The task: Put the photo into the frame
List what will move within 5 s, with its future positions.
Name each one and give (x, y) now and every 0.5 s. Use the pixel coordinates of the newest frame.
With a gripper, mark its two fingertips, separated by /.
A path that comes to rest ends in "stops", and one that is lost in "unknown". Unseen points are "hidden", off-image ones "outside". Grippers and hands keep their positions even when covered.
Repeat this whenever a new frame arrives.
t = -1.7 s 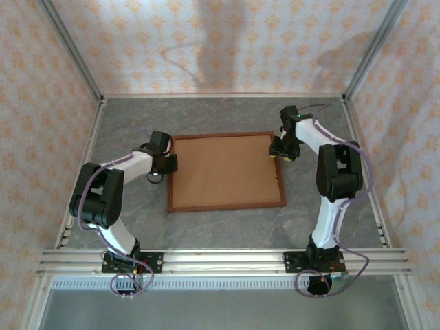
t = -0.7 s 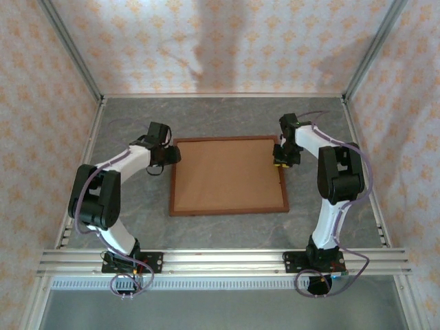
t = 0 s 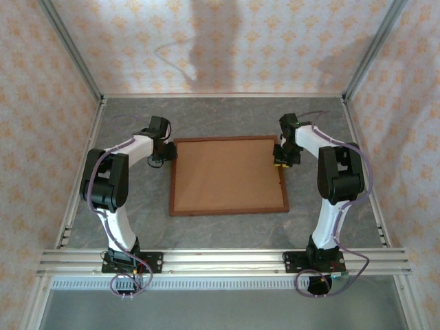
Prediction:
robot's left gripper: (168, 157)/(173, 156) (169, 155)/(176, 153) (171, 152)/(180, 151) (174, 152)/(184, 152) (173, 153)/(185, 152) (169, 151)/(180, 149) (173, 152)/(180, 150) (175, 150)/(182, 149) (177, 152)/(182, 152) (160, 159)/(172, 157) (168, 192)/(176, 190)
robot's right gripper: (278, 165)/(282, 165) (279, 165)/(283, 165) (280, 165)/(283, 166) (280, 165)/(283, 166) (280, 165)/(283, 165) (281, 165)/(283, 165) (281, 165)/(283, 166) (281, 165)/(282, 166) (282, 167)/(284, 167) (285, 171)/(287, 171) (285, 171)/(287, 171)

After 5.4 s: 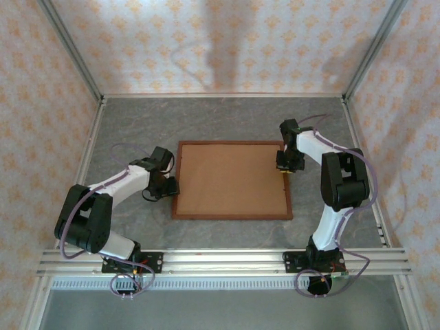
wooden picture frame with brown backing board: (232, 179) (232, 179) (232, 179) (232, 179) (233, 178) (234, 178) (236, 178) (235, 178) (231, 171) stops
robot's left gripper: (168, 194)/(176, 193) (168, 192)/(175, 190) (169, 190)/(176, 189) (172, 191)/(179, 190) (176, 191)/(183, 190) (177, 192)/(185, 191) (177, 191)/(187, 191) (171, 183)/(185, 180) (176, 187)/(188, 183) (173, 186)/(187, 182) (185, 132)/(202, 129)
robot's right gripper: (285, 171)/(287, 171) (285, 171)/(287, 171) (285, 171)/(287, 171) (285, 171)/(287, 171) (287, 171)/(288, 171) (287, 171)/(288, 171) (289, 170)/(289, 170) (289, 170)/(289, 170) (281, 161)/(283, 161) (272, 131)/(282, 134) (279, 168)/(301, 177)

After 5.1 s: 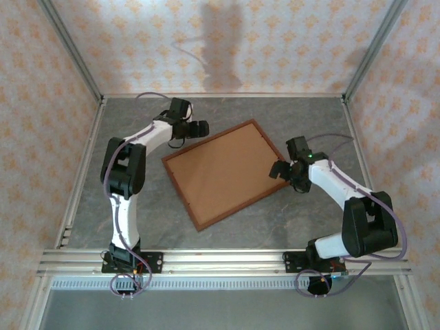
wooden picture frame with brown backing board: (229, 170) (227, 174) (225, 178) stops
robot's left gripper: (188, 132)/(205, 130) (195, 144)/(207, 143) (182, 178)/(192, 177) (178, 175)/(193, 175) (184, 162)/(193, 163) (186, 163)/(190, 163) stops
robot's right gripper: (276, 175)/(297, 184) (265, 176)/(284, 186) (261, 156)/(275, 163) (261, 152)/(275, 156) (269, 146)/(284, 151) (272, 153)/(282, 155) (269, 154)/(278, 156) (267, 154)/(275, 156) (265, 155)/(273, 156) (263, 155)/(271, 155) (271, 165)/(280, 166)

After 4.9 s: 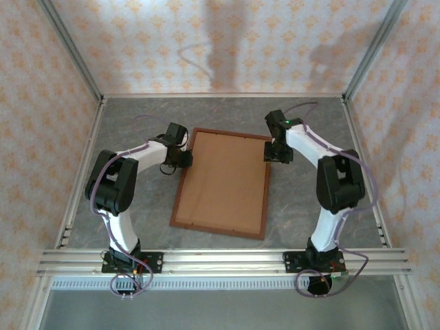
robot's right gripper: (269, 161)/(279, 162) (267, 175)/(275, 176) (267, 180)/(275, 181) (263, 182)/(270, 183) (263, 181)/(273, 183) (268, 182)/(275, 183) (265, 182)/(273, 183) (265, 182)/(273, 183) (264, 182)/(273, 182) (262, 182)/(272, 182) (259, 182)/(268, 183)

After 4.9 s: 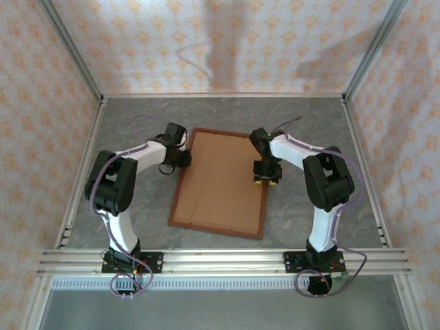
robot's right gripper: (259, 182)/(269, 183) (259, 182)/(268, 183) (262, 192)/(272, 194) (263, 210)/(272, 211) (260, 213)/(269, 214) (260, 214)/(268, 215) (259, 213)/(271, 214) (262, 212)/(271, 213) (260, 213)/(269, 213) (257, 214)/(266, 215) (256, 213)/(267, 214)

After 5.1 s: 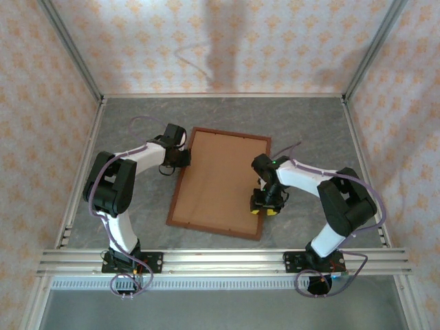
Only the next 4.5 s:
robot's left gripper: (185, 162)/(186, 162) (184, 165)/(185, 165) (181, 171)/(183, 171) (179, 172)/(184, 171) (173, 158)/(180, 156) (176, 158)/(182, 157) (179, 156)/(186, 154) (180, 155)/(188, 155) (180, 155)/(190, 155) (180, 156)/(192, 157)
robot's right gripper: (255, 212)/(267, 213) (265, 172)/(277, 176) (263, 169)/(272, 172) (261, 169)/(267, 171) stops

